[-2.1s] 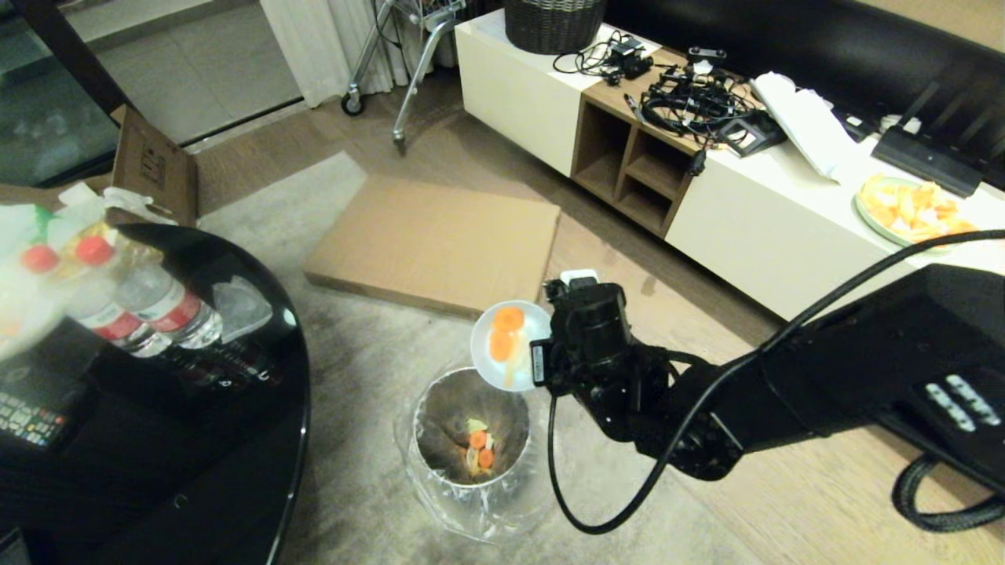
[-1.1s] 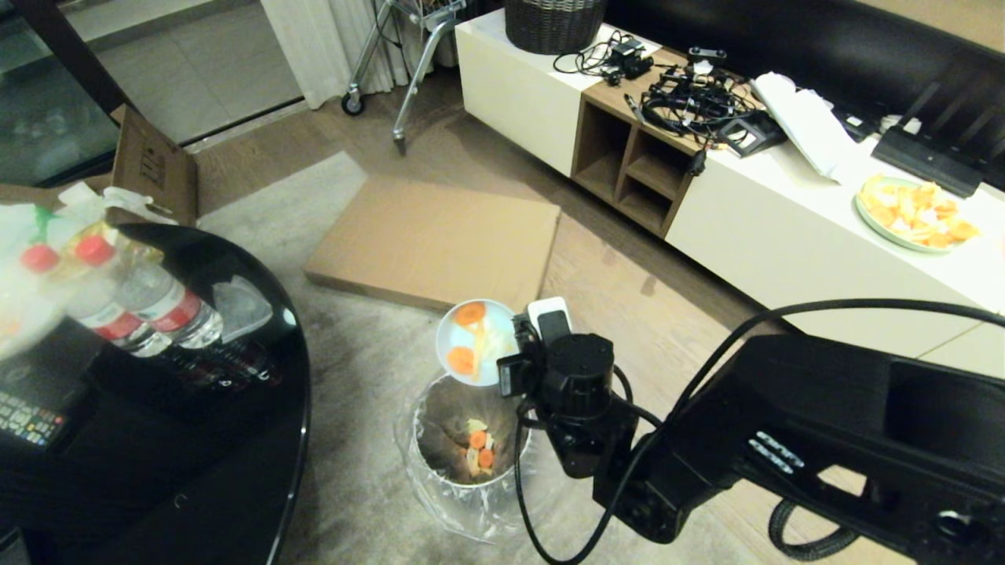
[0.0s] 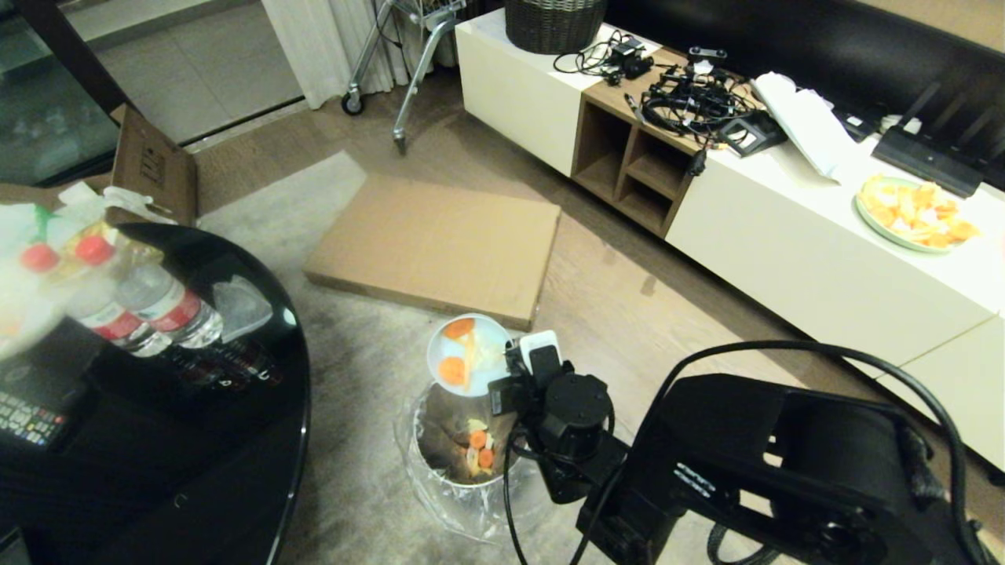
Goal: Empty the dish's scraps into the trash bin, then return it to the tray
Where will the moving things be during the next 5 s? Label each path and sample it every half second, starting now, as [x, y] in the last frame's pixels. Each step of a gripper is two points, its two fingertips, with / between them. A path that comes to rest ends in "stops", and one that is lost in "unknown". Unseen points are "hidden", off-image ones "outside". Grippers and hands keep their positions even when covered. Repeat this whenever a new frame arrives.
light blue bowl: [470, 355] [468, 340] [464, 326] [450, 308] [446, 289] [429, 294] [412, 306] [414, 318] [420, 318] [426, 300] [430, 294]
orange and pale food scraps: [462, 353] [460, 336] [456, 320] [441, 305] [437, 291] [421, 300] [404, 313] [404, 326] [408, 326] [413, 308] [417, 303]
robot's right gripper: [509, 344]/[512, 344] [506, 330]/[507, 329] [506, 317]/[508, 317] [488, 299]/[490, 299] [487, 287]/[489, 287] [473, 279]/[475, 279] [459, 287]/[461, 287] [450, 301]/[452, 300] [461, 307]/[463, 306] [460, 287]/[461, 286] [468, 288]/[469, 288]

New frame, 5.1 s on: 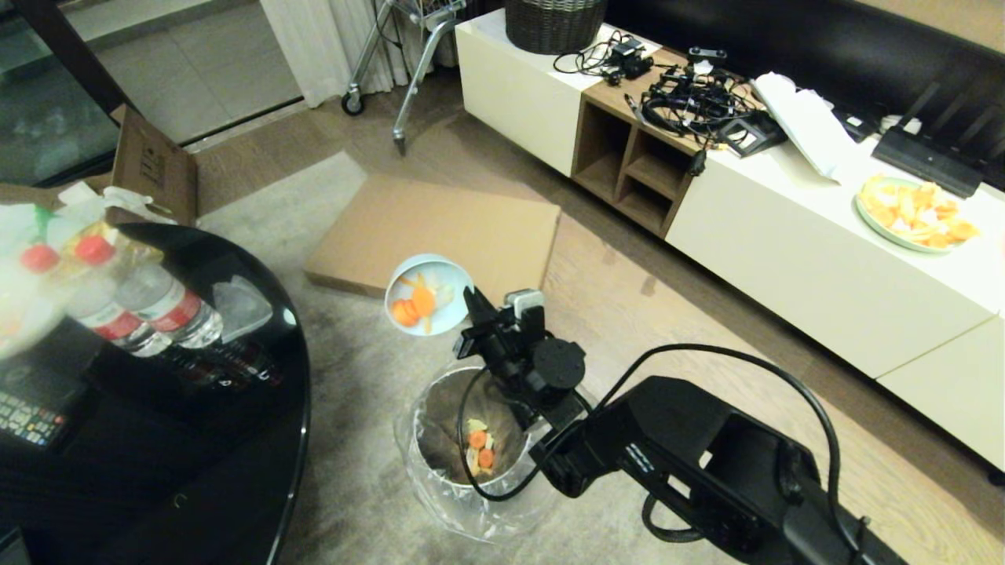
light blue bowl: [430, 295] [433, 301] [442, 324] [449, 343] [459, 365] [469, 380] [472, 379] [475, 378] [469, 360] [460, 345] [457, 339]
orange and pale food scraps: [418, 304] [422, 309] [432, 333] [442, 354] [455, 377] [467, 391] [471, 389] [474, 387] [472, 369] [466, 353] [463, 347]
robot's right gripper: [468, 289]/[469, 288] [471, 293]/[473, 293] [483, 314]/[485, 314] [484, 319]/[485, 318] [491, 343]/[492, 341] [498, 353]/[499, 351] [497, 351]/[498, 349] [496, 350]/[497, 349] [487, 338]/[488, 336] [474, 317]/[474, 315] [476, 309]/[477, 307]

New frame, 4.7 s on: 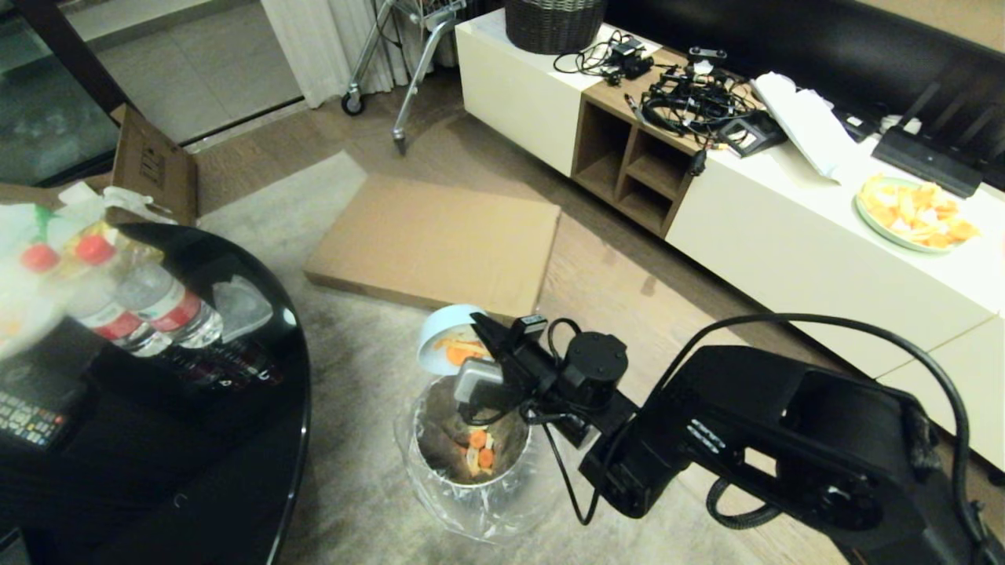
light blue bowl: [457, 341] [458, 338] [458, 335] [456, 329] [442, 308] [436, 297] [444, 304] [452, 311] [459, 315] [465, 318] [517, 319]
orange and pale food scraps: [463, 348] [463, 346] [463, 343] [461, 337] [451, 318] [450, 324] [465, 376] [481, 429] [488, 454] stops
robot's right gripper: [474, 315]/[474, 314] [477, 303]/[478, 301] [476, 298]/[477, 296] [473, 303]/[473, 301] [462, 290]/[462, 288] [457, 263]/[458, 261] [460, 271]/[461, 269] [470, 280]/[471, 279] [473, 288]/[473, 286] [475, 295]/[475, 293] [521, 297]/[522, 295]

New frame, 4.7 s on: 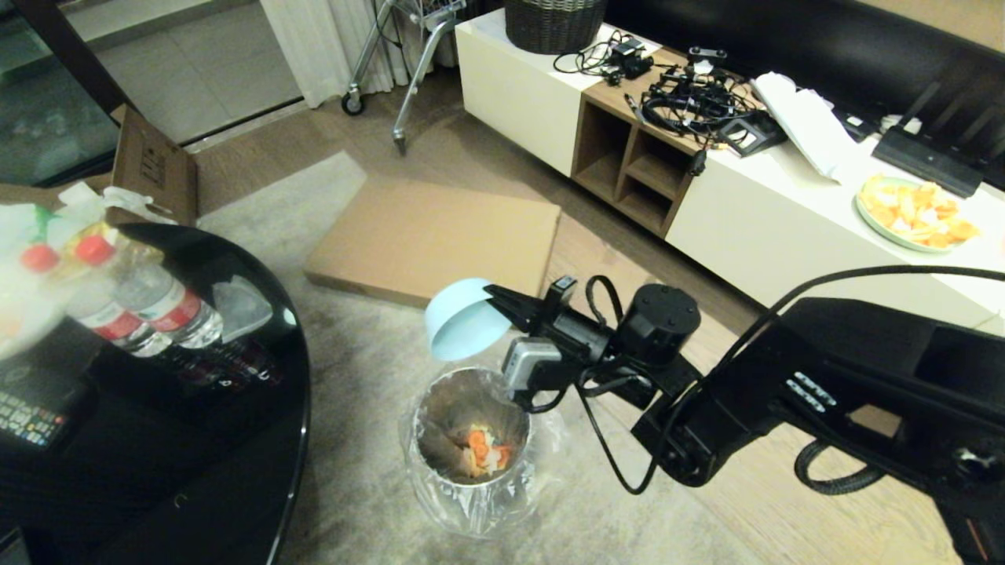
light blue bowl: [468, 319] [560, 319] [651, 319] [722, 341] [780, 403] [848, 482] [911, 542] [942, 563] [961, 563] [973, 563] [974, 563]
robot's right gripper: [486, 290]/[487, 288] [570, 297]/[571, 295] [686, 292]/[688, 291] [766, 331]/[768, 331] [825, 389]/[828, 389] [902, 484]/[905, 484] [983, 556]/[986, 556] outside outside outside outside

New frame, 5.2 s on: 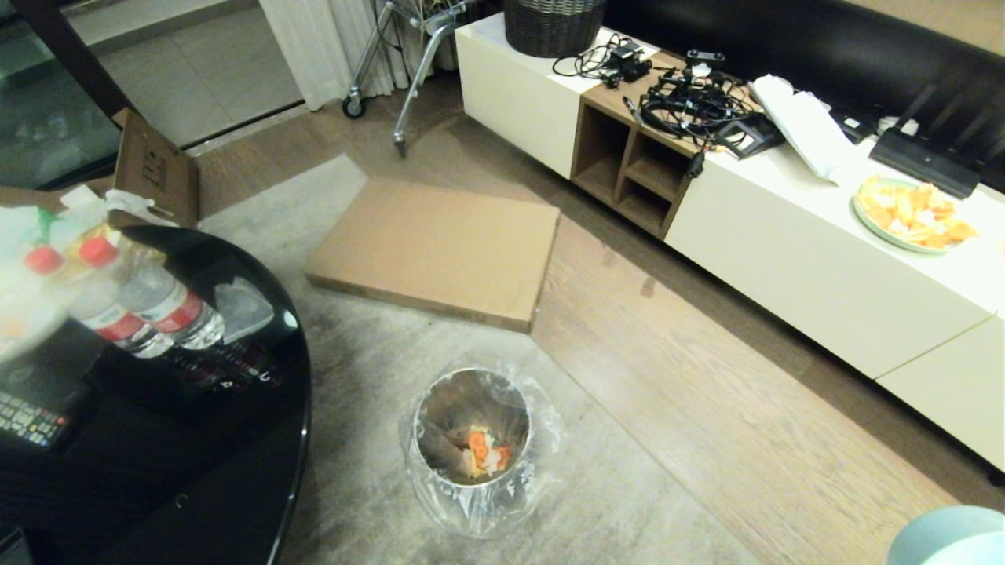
orange and pale food scraps: [488, 454] [488, 459] [487, 477] [485, 493] [483, 504] [491, 508] hidden hidden hidden hidden hidden

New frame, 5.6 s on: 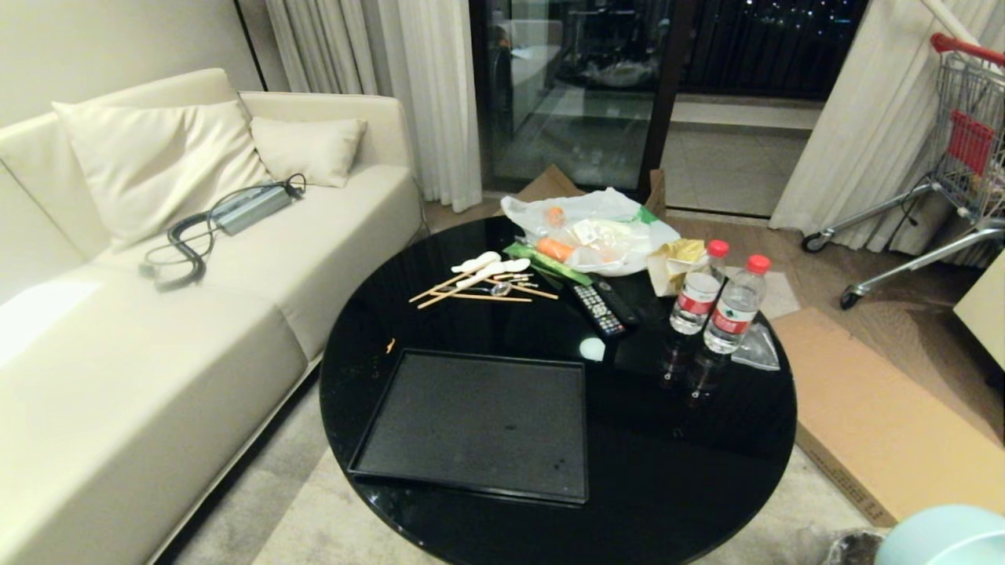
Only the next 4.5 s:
light blue bowl: [963, 563] [876, 497] [647, 399] [578, 391] [534, 398] [494, 403] [501, 403] stops
robot's right gripper: outside [928, 465]/[930, 464] [681, 366]/[682, 365] [550, 371]/[552, 371] [535, 416]/[537, 416] [530, 400]/[532, 400] [537, 401]/[539, 402] [522, 400]/[555, 406] [519, 385]/[571, 392] [569, 388]/[621, 389]

